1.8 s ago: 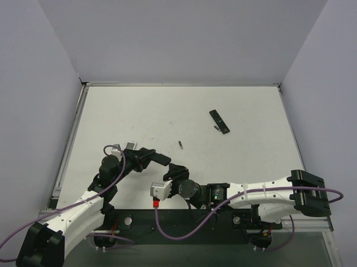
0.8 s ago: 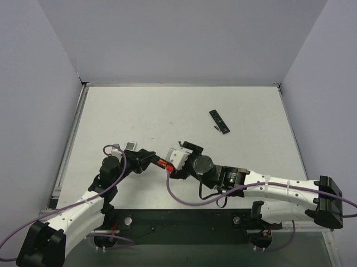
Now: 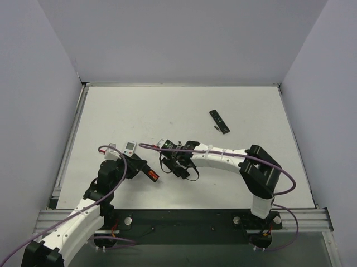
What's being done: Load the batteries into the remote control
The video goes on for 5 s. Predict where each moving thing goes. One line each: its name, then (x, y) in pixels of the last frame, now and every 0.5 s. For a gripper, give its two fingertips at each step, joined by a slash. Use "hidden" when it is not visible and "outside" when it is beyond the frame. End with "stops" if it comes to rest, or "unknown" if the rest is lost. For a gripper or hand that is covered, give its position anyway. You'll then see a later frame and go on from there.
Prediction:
robot's right gripper: (178, 173)/(181, 169) (178, 173)/(178, 173) (175, 164)/(175, 164) (185, 154)/(185, 155) (185, 144)/(197, 147) (185, 156)/(200, 160) (185, 156)/(194, 159) (188, 158)/(188, 158) (217, 140)/(217, 140) (217, 141)/(217, 141) (205, 149)/(205, 149)

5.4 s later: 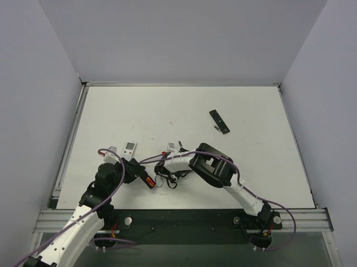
black remote with battery compartment: (144, 175) (144, 175) (144, 175) (146, 175) (146, 175) (146, 174) (147, 173) (149, 170) (151, 164) stops
robot's left gripper: (142, 169)/(144, 167) (142, 169)/(144, 167) (143, 168)/(145, 167) (144, 167)/(146, 166) (144, 167)/(146, 166) (145, 166)/(146, 165) (145, 165)/(147, 164) (147, 163)/(149, 162) (149, 154)/(150, 153) stops
robot's right gripper: (203, 157)/(203, 155) (191, 164)/(196, 157) (201, 160)/(212, 154) (199, 159)/(209, 153) (192, 166)/(201, 159) (192, 165)/(201, 161) (189, 164)/(200, 161) (191, 160)/(196, 159) (190, 161)/(194, 159) (170, 164)/(174, 159) (163, 169)/(166, 164)

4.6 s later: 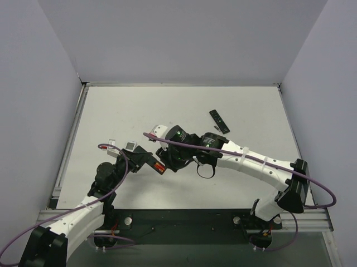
robot's left gripper: (150, 154)/(151, 153) (151, 154)/(151, 152) (151, 153)/(152, 152) (152, 153)/(152, 151) (151, 152)/(151, 151) (151, 151)/(151, 150) (151, 151)/(151, 150) (151, 150)/(151, 149) (154, 153)/(154, 151) (159, 153)/(159, 151) (160, 153)/(160, 151)
robot's right gripper: (167, 165)/(170, 160) (162, 169)/(164, 163) (161, 171)/(163, 166) (160, 170)/(163, 165) (160, 170)/(162, 165) (160, 169)/(162, 164) (159, 170)/(163, 163) (156, 173)/(163, 158) (161, 175)/(165, 158) (173, 184)/(170, 168) (169, 181)/(165, 168)

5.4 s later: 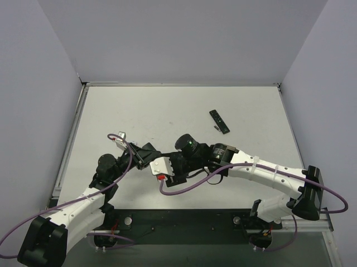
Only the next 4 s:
black remote with battery compartment: (158, 160) (158, 160) (157, 160) (156, 160) (157, 157) (157, 154) (148, 152) (143, 157) (140, 161)
robot's left gripper: (160, 153)/(160, 152) (160, 154)/(160, 152) (159, 153)/(160, 152) (158, 154)/(159, 152) (162, 154)/(163, 152) (157, 148)/(159, 148) (147, 148)/(150, 149) (139, 152)/(151, 158) (112, 136)/(130, 132)
robot's right gripper: (166, 179)/(163, 167) (165, 177)/(162, 168) (164, 176)/(161, 167) (161, 172)/(159, 165) (158, 169)/(157, 161) (191, 150)/(206, 134) (225, 147)/(246, 144) (242, 147)/(265, 149) (260, 148)/(283, 155)

